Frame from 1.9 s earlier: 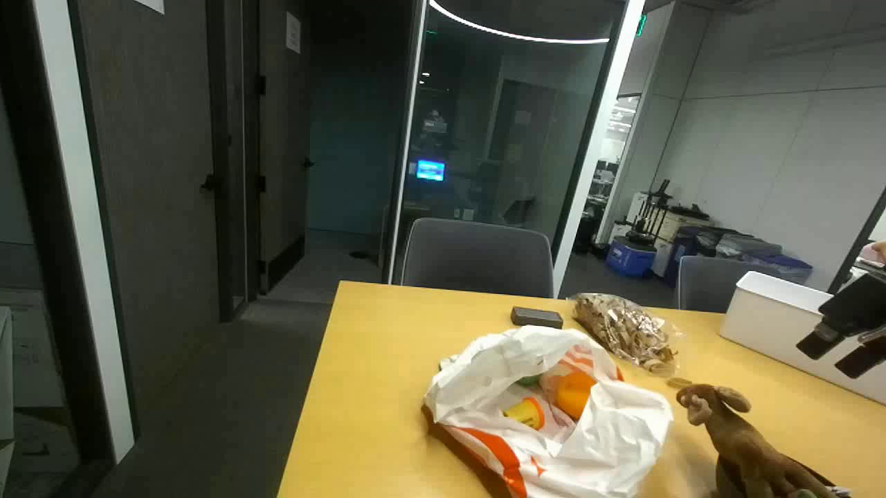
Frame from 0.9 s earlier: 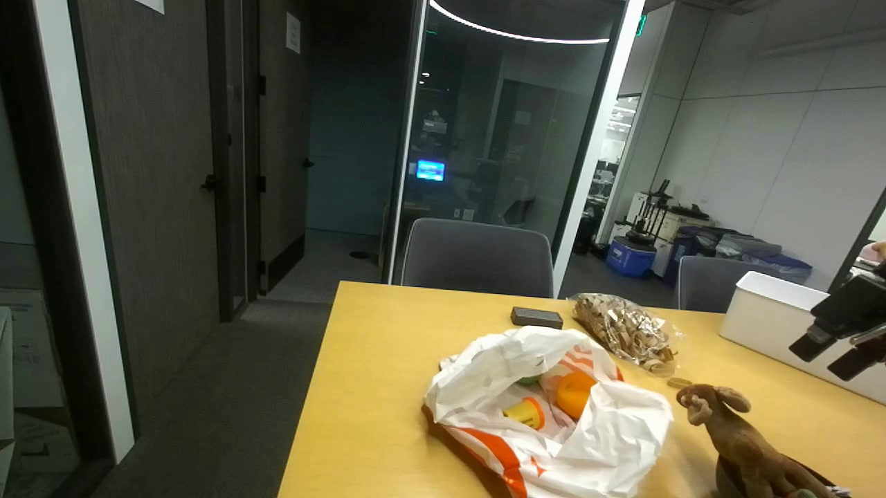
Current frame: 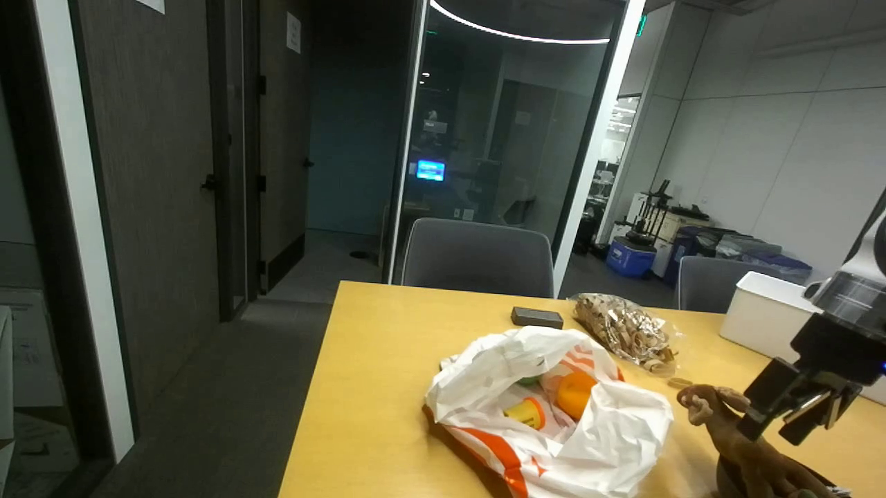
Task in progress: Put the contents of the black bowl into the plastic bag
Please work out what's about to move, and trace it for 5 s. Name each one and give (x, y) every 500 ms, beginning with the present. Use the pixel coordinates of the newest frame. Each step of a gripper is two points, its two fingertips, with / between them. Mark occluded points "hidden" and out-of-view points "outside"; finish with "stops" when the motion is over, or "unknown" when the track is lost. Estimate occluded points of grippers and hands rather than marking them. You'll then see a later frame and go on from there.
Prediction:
brown plush moose: (748, 445) (752, 448) (759, 449) (768, 435) (777, 371) (731, 338) (691, 367) (655, 410) (629, 419) (606, 407) (583, 387)
gripper: (786, 439)/(746, 435) (789, 443)/(744, 450) (777, 448)/(753, 451) (775, 439)/(767, 438) (791, 372)/(785, 371) (754, 343)/(751, 343) (677, 346)/(678, 349) (664, 425)/(667, 430) (657, 428)/(658, 432) (611, 391)/(610, 394) (604, 379)/(601, 382)

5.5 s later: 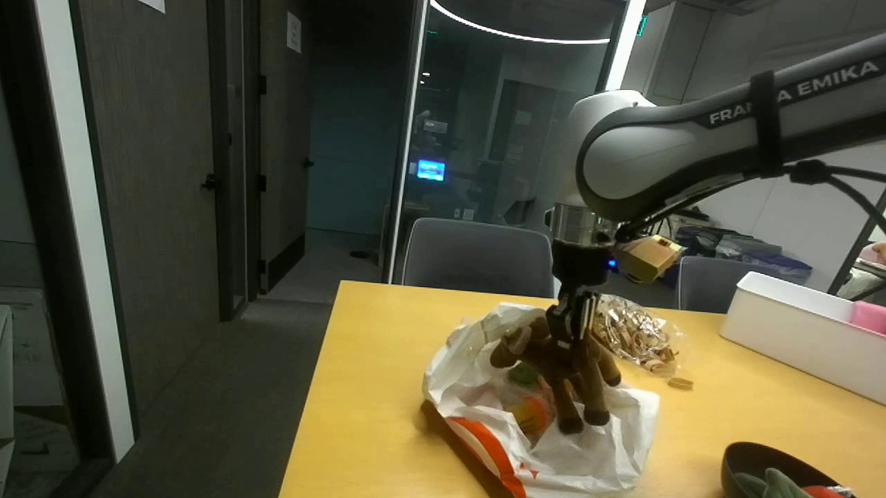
brown plush moose: (558, 365) (546, 373) (533, 380) stops
gripper: (569, 358)/(566, 361) (543, 365)/(539, 365) (543, 344)/(527, 345) (577, 319)/(554, 316) (695, 358)/(672, 352) (771, 421)/(741, 414) (769, 422)/(733, 416) (803, 449)/(750, 441) outside/(776, 494) outside outside

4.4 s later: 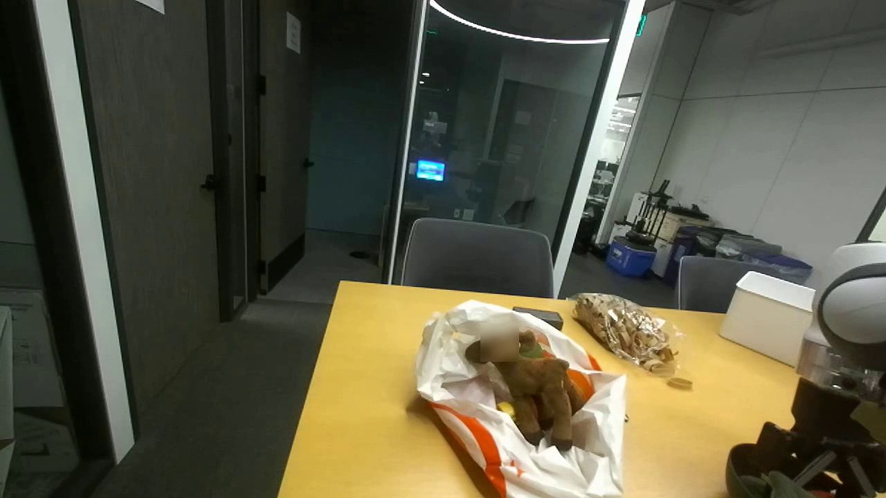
brown plush moose: (530, 382) (530, 382) (530, 382) (530, 382) (530, 382) (530, 382) (530, 382) (530, 382) (530, 382) (535, 375) (545, 367)
red plush radish with green leaves: (803, 491) (803, 491) (814, 485) (822, 462) (808, 413) (752, 380) (681, 365) (604, 366) (545, 372) (544, 382) (552, 376)
white and orange plastic bag: (523, 400) (523, 400) (523, 400) (523, 400) (523, 400) (523, 400) (523, 400) (523, 400) (523, 400) (529, 393) (538, 385)
gripper: outside outside outside (827, 456)/(818, 455) (791, 390)/(783, 389) (727, 348)/(722, 348) (646, 333)/(642, 336) (571, 347)/(567, 351) (521, 353)/(518, 357) (524, 362)/(520, 367) (540, 355)/(525, 366)

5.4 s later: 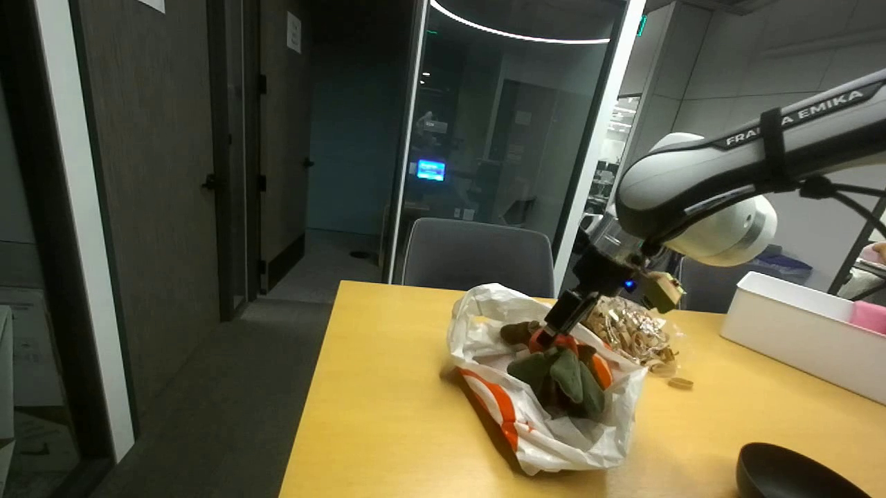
brown plush moose: (554, 361) (554, 360) (554, 360) (554, 360) (554, 360) (554, 360) (554, 360) (557, 362) (564, 369) (569, 376) (570, 377)
red plush radish with green leaves: (558, 371) (549, 394) (548, 396) (548, 397) (548, 397) (548, 397) (551, 399) (550, 398) (562, 400) (570, 393) (569, 368)
white and orange plastic bag: (545, 379) (544, 382) (544, 382) (544, 382) (543, 382) (543, 383) (547, 387) (554, 389) (569, 394) (582, 400) (594, 388)
gripper: (561, 333)/(542, 346) (602, 342)/(588, 351) (625, 388)/(622, 406) (626, 405)/(637, 441) (609, 393)/(610, 435) (617, 407)/(617, 425) (635, 437)/(635, 437) (650, 453)/(650, 454) (682, 435)/(682, 435) (689, 387)/(690, 387) (698, 309)/(699, 309)

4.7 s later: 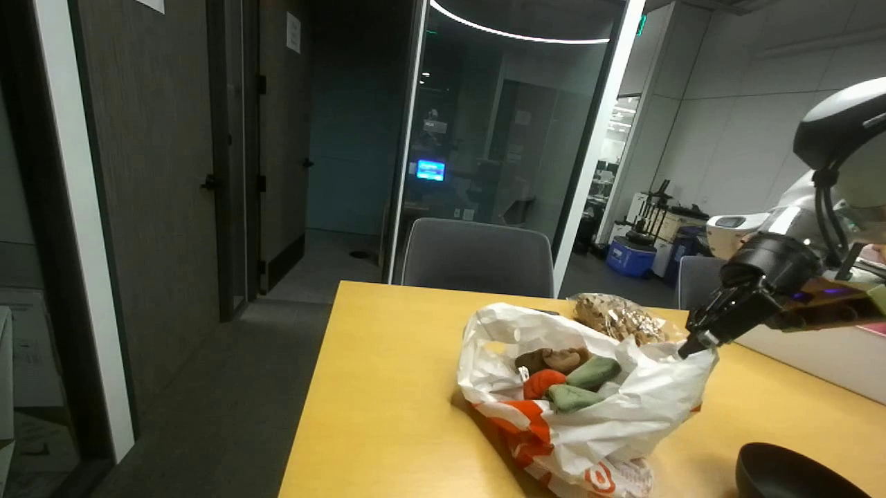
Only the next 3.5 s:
red plush radish with green leaves: (568, 385) (570, 360) (565, 382) (559, 400) (556, 406) stops
white and orange plastic bag: (583, 400) (600, 382) (600, 395) stops
gripper: (684, 360)/(685, 360) (711, 294)/(711, 294) (710, 350)/(710, 350) (703, 363)/(703, 363) (702, 333)/(707, 339) (680, 312)/(704, 328) (660, 317)/(681, 344) (660, 320)/(678, 349)

